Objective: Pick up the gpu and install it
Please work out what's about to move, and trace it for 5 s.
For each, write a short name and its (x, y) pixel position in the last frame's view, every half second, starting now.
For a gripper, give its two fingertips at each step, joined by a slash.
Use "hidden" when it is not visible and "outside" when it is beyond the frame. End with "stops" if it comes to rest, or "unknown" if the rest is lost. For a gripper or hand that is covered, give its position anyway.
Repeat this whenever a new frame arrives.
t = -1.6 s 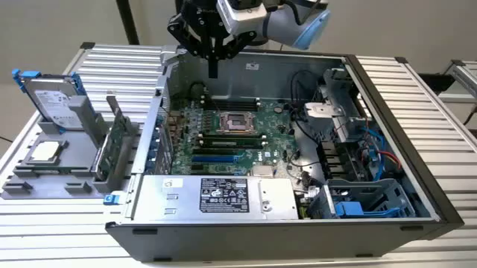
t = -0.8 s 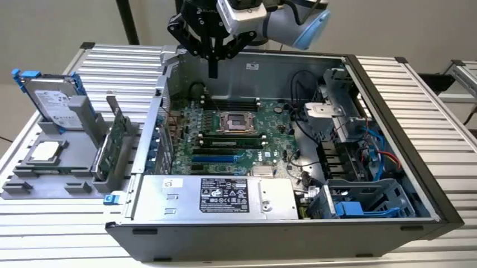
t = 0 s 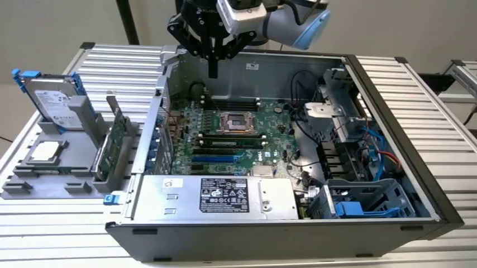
gripper: (215, 76)/(215, 76) (214, 76)/(214, 76) (211, 76)/(211, 76) (208, 76)/(208, 76) (204, 76)/(204, 76) (200, 76)/(200, 76) (197, 76)/(197, 76) (194, 76)/(194, 76) (190, 76)/(190, 76) (187, 76)/(187, 76) (183, 75)/(183, 75)

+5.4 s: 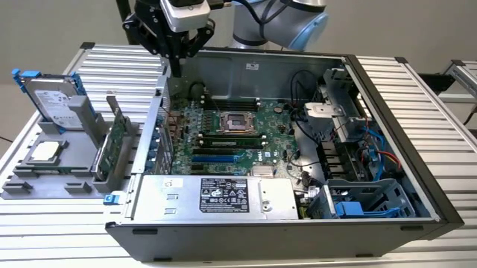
gripper: (179, 75)/(179, 75) (175, 75)/(175, 75) (171, 75)/(171, 75) (166, 75)/(166, 75) (161, 75)/(161, 75) (155, 74)/(155, 74) (150, 74)/(150, 74) (144, 74)/(144, 74) (140, 74)/(140, 74) (135, 74)/(135, 74) (130, 73)/(130, 73)

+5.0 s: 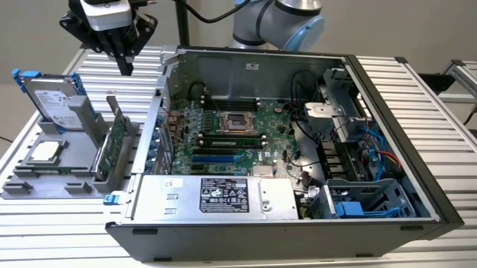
gripper: (130, 73)/(130, 73) (125, 73)/(125, 73) (121, 73)/(121, 73) (116, 73)/(116, 73) (112, 73)/(112, 73) (107, 73)/(107, 73) (103, 72)/(103, 72) (98, 72)/(98, 72) (94, 72)/(94, 72) (90, 73)/(90, 73) (87, 73)/(87, 73)

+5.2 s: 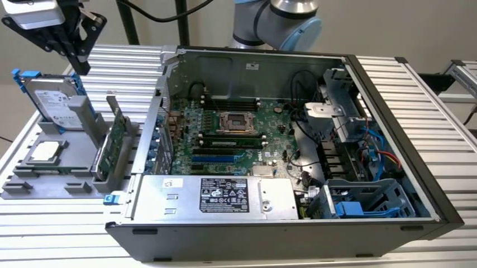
gripper: (86, 73)/(86, 73) (84, 74)/(84, 74) (82, 76)/(82, 76) (80, 79)/(80, 79) (78, 83)/(78, 83) (75, 86)/(75, 86) (73, 88)/(73, 88) (71, 90)/(71, 90) (69, 92)/(69, 92) (67, 93)/(67, 93) (65, 95)/(65, 95)

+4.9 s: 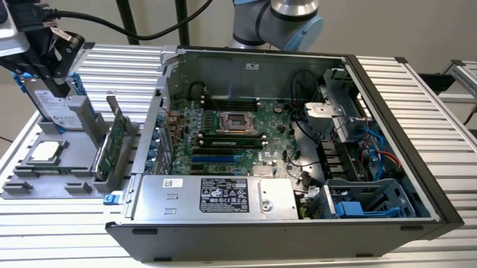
gripper: (65, 95)/(65, 95) (63, 96)/(63, 96) (61, 97)/(61, 97) (60, 98)/(60, 98) (59, 99)/(59, 99) (62, 99)/(62, 99) (66, 100)/(66, 100) (67, 101)/(67, 101) (67, 101)/(67, 101) (69, 103)/(69, 103) (70, 104)/(70, 104)

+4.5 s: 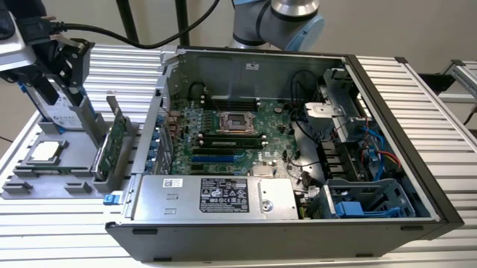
gripper: (69, 103)/(69, 103) (70, 104)/(70, 104) (71, 106)/(71, 106) (72, 107)/(72, 107) (72, 107)/(72, 107) (73, 109)/(73, 109) (74, 110)/(74, 110) (75, 111)/(75, 111) stops

